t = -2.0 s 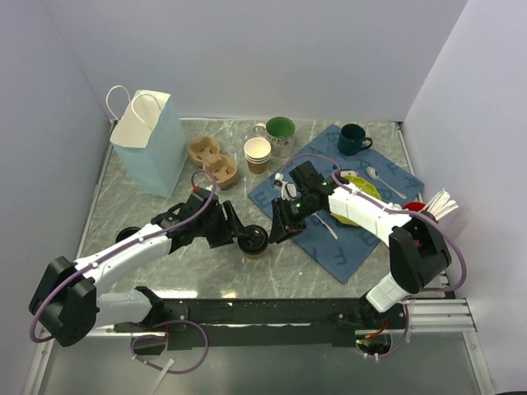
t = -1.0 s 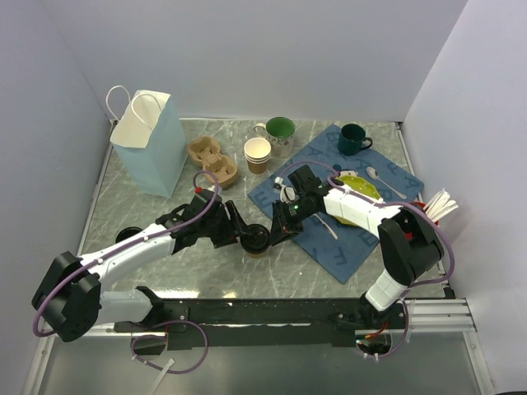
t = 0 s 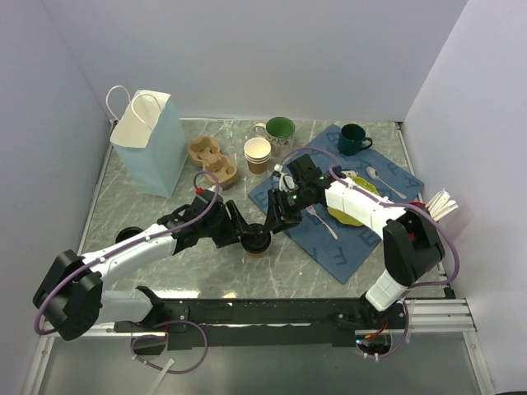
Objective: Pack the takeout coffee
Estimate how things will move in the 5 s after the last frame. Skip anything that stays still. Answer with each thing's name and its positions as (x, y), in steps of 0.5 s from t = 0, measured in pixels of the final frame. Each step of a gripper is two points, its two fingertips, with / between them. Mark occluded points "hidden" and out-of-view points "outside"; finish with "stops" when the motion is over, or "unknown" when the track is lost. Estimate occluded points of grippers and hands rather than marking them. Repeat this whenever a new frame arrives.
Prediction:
robot's left gripper: (238, 240)/(252, 233) (238, 242)/(251, 234) (229, 239)/(243, 232) (231, 240)/(243, 234) (231, 240)/(242, 235) (237, 241)/(246, 235) (231, 244)/(243, 237) (229, 235)/(247, 226) (223, 234)/(238, 228) (226, 242)/(239, 237) (229, 243)/(240, 237)
robot's right gripper: (264, 231)/(273, 232) (259, 236)/(268, 236) (259, 236)/(266, 236) (260, 237)/(266, 236) (259, 237)/(266, 237) (259, 237)/(265, 237) (254, 230)/(262, 228) (251, 218)/(264, 216) (258, 223)/(273, 224) (256, 234)/(270, 235) (258, 236)/(268, 237)

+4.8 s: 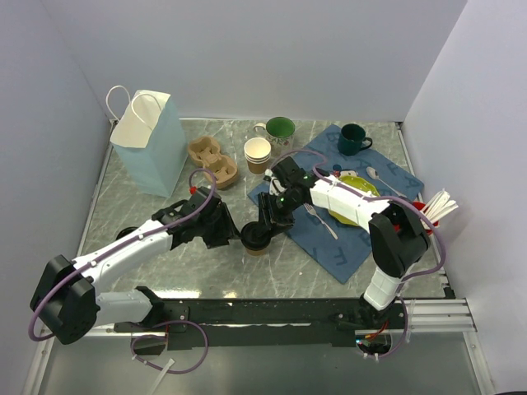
robot's left gripper: (228, 242)/(240, 237) (230, 245)/(240, 240) (225, 246)/(238, 239) (224, 235)/(239, 227) (229, 233)/(244, 227) (231, 236)/(245, 231) (233, 236)/(246, 231) (235, 237)/(247, 231) (231, 238)/(245, 231) (228, 207)/(250, 196) (194, 242)/(219, 226)
robot's right gripper: (257, 236)/(269, 236) (258, 237)/(267, 238) (255, 236)/(266, 237) (255, 228)/(268, 230) (267, 239)/(275, 240) (266, 244)/(273, 246) (265, 245)/(270, 246) (265, 248)/(268, 248) (266, 242)/(271, 244) (270, 225)/(279, 224) (260, 235)/(270, 230)

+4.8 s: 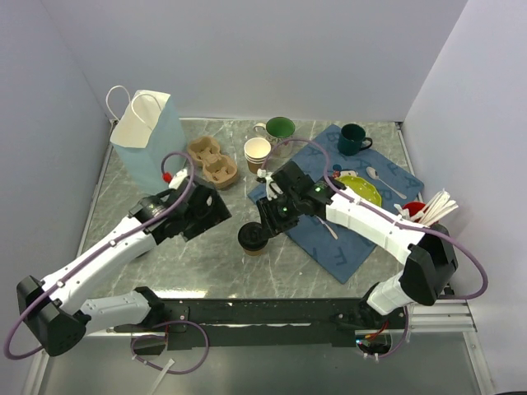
paper coffee cup with black lid: (254, 239) (254, 239) (254, 239) (254, 239) (259, 239) (256, 234) (243, 213) (235, 197) (238, 192) stops
robot's left gripper: (202, 230)/(228, 215) (193, 251)/(217, 234) (194, 247)/(217, 231) (180, 243)/(203, 226) (172, 241)/(194, 224) (170, 240)/(193, 222) (165, 240)/(188, 222) (161, 239)/(185, 220) (154, 218)/(176, 193) (126, 167)/(139, 139) (121, 156)/(127, 132)
robot's right gripper: (263, 237)/(272, 233) (256, 230)/(267, 226) (252, 240)/(261, 233) (249, 247)/(256, 239) (254, 243)/(255, 242) (251, 231)/(251, 231) (233, 205)/(233, 205) (228, 193)/(228, 193) (225, 189)/(232, 183) (261, 195)/(269, 190) (268, 214)/(276, 209)

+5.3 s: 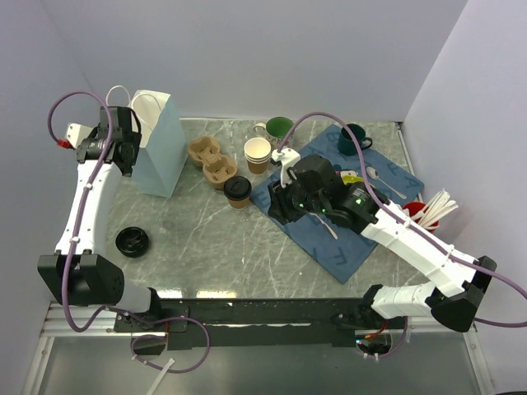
light blue paper bag: (151, 145) (151, 145) (157, 148) (165, 156) (188, 182) (210, 209) (227, 228) (239, 237) (251, 245) (259, 249) (257, 247)
robot's left gripper: (126, 165)/(131, 144) (129, 157)/(132, 145) (131, 154)/(131, 154) (133, 142)/(133, 142) (158, 173)/(158, 173) (181, 223)/(181, 223) (160, 222)/(178, 202) (146, 192)/(166, 171) (142, 165)/(162, 149) (184, 150)/(204, 144) (197, 145)/(214, 147)
robot's right gripper: (269, 212)/(277, 206) (270, 211)/(278, 205) (273, 209)/(281, 203) (283, 198)/(292, 193) (312, 187)/(322, 183) (318, 191)/(329, 188) (284, 202)/(295, 200) (263, 213)/(272, 211) (290, 226)/(290, 226) (285, 218)/(294, 217) (286, 215)/(302, 214)

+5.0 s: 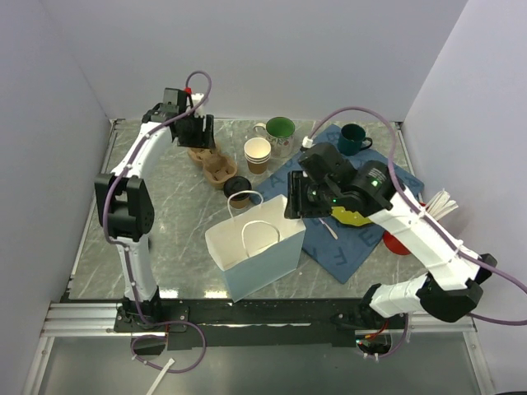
robot's left gripper: (198, 146)/(215, 148) (198, 150)/(214, 155) (207, 153)/(220, 159) (194, 142)/(209, 140) (200, 142)/(213, 134) (203, 161)/(213, 153) (205, 162)/(215, 154) (207, 164)/(216, 156) (207, 164)/(216, 157) (208, 160)/(215, 156) (208, 158)/(215, 154)
robot's right gripper: (287, 214)/(303, 214) (298, 206)/(315, 206) (301, 207)/(318, 207) (303, 210)/(320, 210) (307, 213)/(322, 213) (309, 214)/(324, 214) (309, 214)/(324, 214) (309, 214)/(324, 214) stops

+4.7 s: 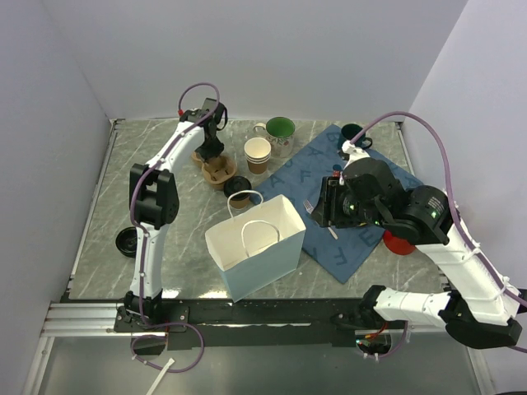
brown cardboard cup carrier: (212, 160) (213, 149) (216, 128) (217, 128) (222, 159) (230, 183) (237, 195) (243, 208) (245, 210) (247, 212) (249, 213)
robot's left gripper: (208, 161)/(215, 157) (208, 153)/(215, 150) (207, 122)/(216, 119) (214, 127)/(221, 125) (213, 167)/(217, 166) (222, 184)/(225, 184) (233, 201)/(236, 201) (237, 207)/(241, 208) (237, 208)/(243, 210) (241, 213)/(247, 216) (245, 211)/(252, 215)
robot's right gripper: (313, 215)/(327, 214) (312, 213)/(327, 212) (291, 206)/(305, 198) (281, 214)/(289, 198) (279, 235)/(280, 207) (263, 234)/(262, 209) (260, 232)/(260, 231) (265, 244)/(265, 244) (268, 249)/(268, 249) (269, 252)/(269, 252) (271, 254)/(271, 254)

